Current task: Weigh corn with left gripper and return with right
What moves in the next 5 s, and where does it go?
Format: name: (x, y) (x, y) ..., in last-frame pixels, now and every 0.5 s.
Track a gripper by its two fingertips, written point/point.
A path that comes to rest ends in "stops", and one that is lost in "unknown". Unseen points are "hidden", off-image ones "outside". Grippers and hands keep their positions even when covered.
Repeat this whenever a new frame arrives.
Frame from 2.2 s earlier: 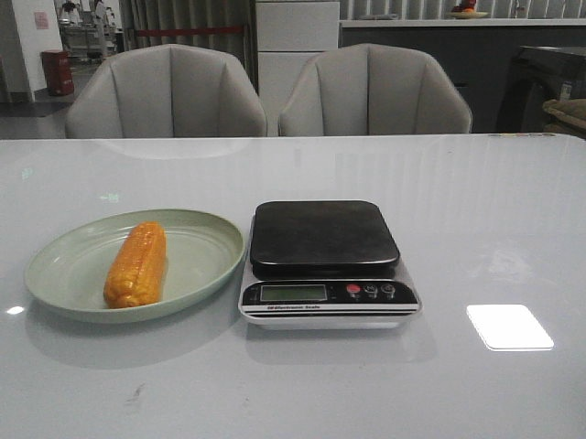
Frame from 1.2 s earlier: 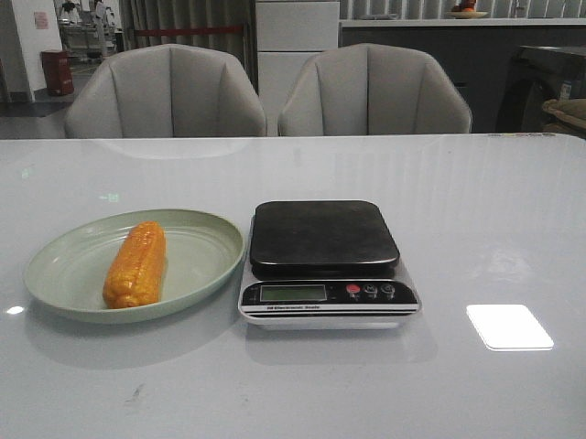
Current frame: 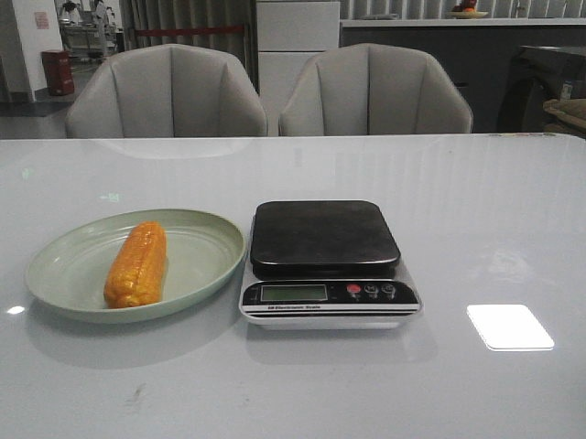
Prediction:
orange corn cob: (136, 265) (136, 265) (136, 265) (210, 220) (284, 173) (311, 192) (318, 220) stops
robot's left gripper: outside outside/(29, 185) (101, 254)/(162, 251) (143, 283)/(177, 282) (281, 188)/(314, 184) (315, 238)/(359, 228) (309, 194)/(368, 182) (193, 127)/(261, 113) outside outside outside

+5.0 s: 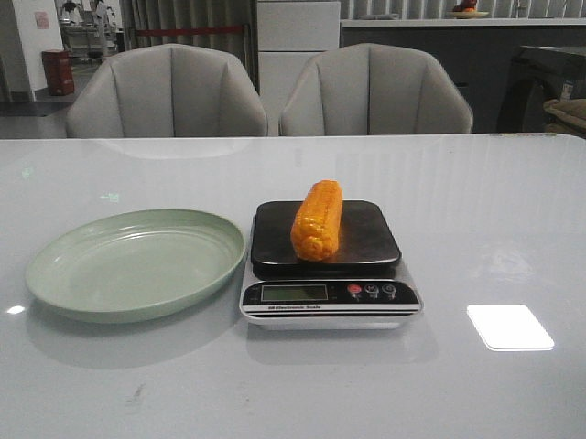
orange corn cob: (318, 220) (318, 220) (318, 220) (318, 220) (318, 220) (317, 220) (292, 205) (239, 200) (184, 233) (133, 265) (131, 265)
robot's right gripper: outside outside outside (420, 87)/(495, 101) (282, 135)/(346, 148) (292, 200)/(350, 210) (278, 249)/(328, 259) (146, 227)/(202, 239) (92, 291)/(159, 299) (127, 185)/(202, 192) (202, 84)/(277, 83)

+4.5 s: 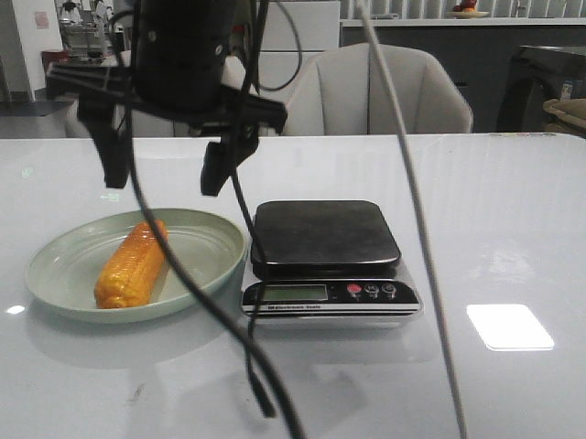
robot's right gripper: (124, 191)/(199, 199) (198, 86)/(274, 85) outside outside outside outside outside stops

